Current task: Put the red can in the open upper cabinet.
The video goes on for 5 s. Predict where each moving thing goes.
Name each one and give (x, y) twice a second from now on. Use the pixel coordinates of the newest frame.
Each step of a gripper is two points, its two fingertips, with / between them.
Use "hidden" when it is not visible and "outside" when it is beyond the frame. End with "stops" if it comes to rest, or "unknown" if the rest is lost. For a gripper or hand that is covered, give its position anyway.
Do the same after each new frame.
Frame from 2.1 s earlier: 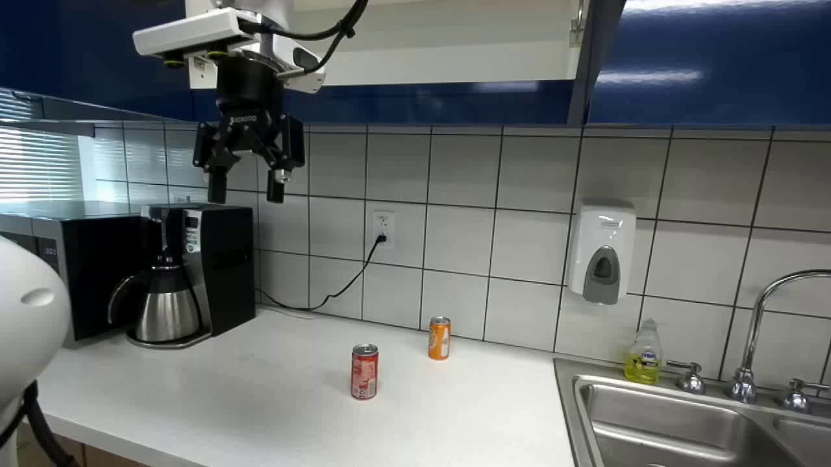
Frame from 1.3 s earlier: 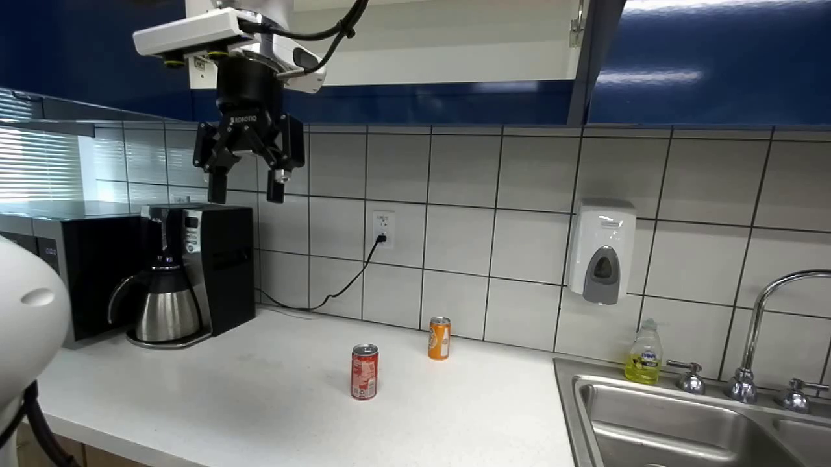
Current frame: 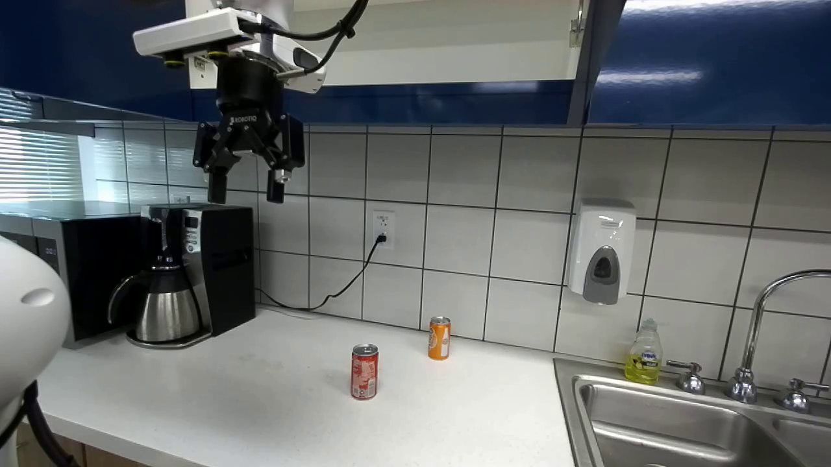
gripper: (278, 203)/(221, 203) (279, 204)/(222, 205) (284, 227)/(228, 227) (300, 259)/(247, 258) (311, 290)/(261, 288) (332, 337)/(284, 334) (354, 370)/(307, 368) (366, 381)/(323, 381) (378, 369)/(338, 370) stops

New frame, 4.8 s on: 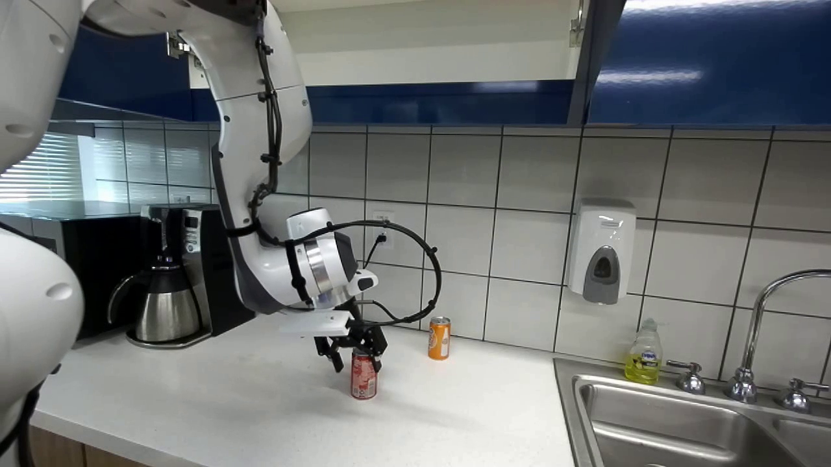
red soda can: (365, 371) (365, 371) (365, 371) (366, 372) (366, 372) (362, 367) (354, 354) (341, 331) (328, 306) (317, 275) (308, 243)
gripper: (377, 368)/(340, 370) (379, 366)/(344, 368) (383, 367)/(348, 369) (379, 370)/(354, 372) (378, 370)/(354, 371) (376, 369)/(351, 370) (369, 357)/(344, 358) (356, 336)/(331, 338) (344, 307)/(317, 309) (333, 275)/(305, 279) (325, 241)/(296, 245)

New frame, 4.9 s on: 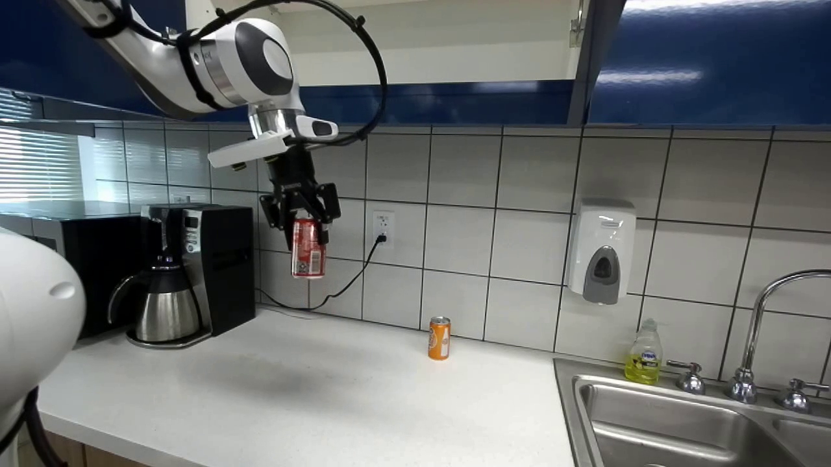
red soda can: (308, 248) (307, 211) (308, 173) (308, 128) (305, 90) (305, 64) (305, 47) (308, 35) (315, 35) (323, 40) (330, 52)
gripper: (325, 246)/(297, 250) (323, 211)/(294, 216) (324, 170)/(296, 177) (325, 127)/(298, 135) (321, 87)/(294, 96) (322, 61)/(294, 70) (322, 43)/(295, 53) (324, 29)/(297, 38) (331, 29)/(305, 37) (338, 38)/(313, 46) (346, 51)/(322, 59)

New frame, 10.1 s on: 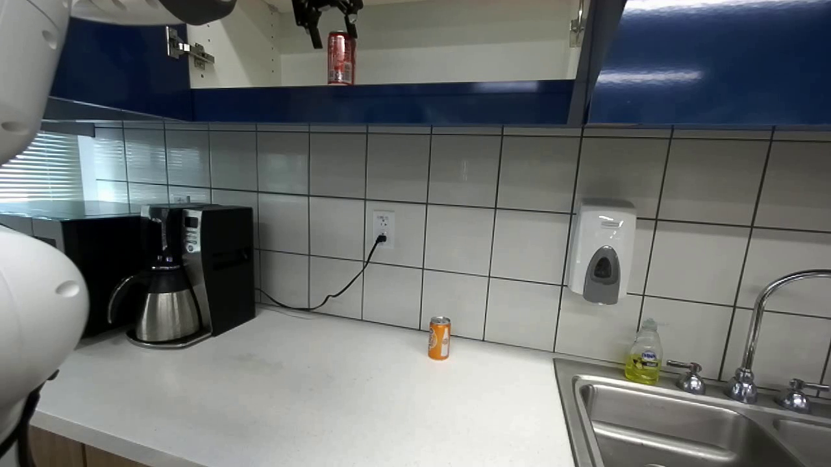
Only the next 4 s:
gripper: (354, 38)/(320, 48) (348, 28)/(314, 39) (344, 17)/(307, 28) (327, 0)/(288, 12) outside/(261, 7) (286, 2)/(240, 14) (278, 44)/(230, 55) (271, 93)/(220, 104) (268, 101)/(217, 112)

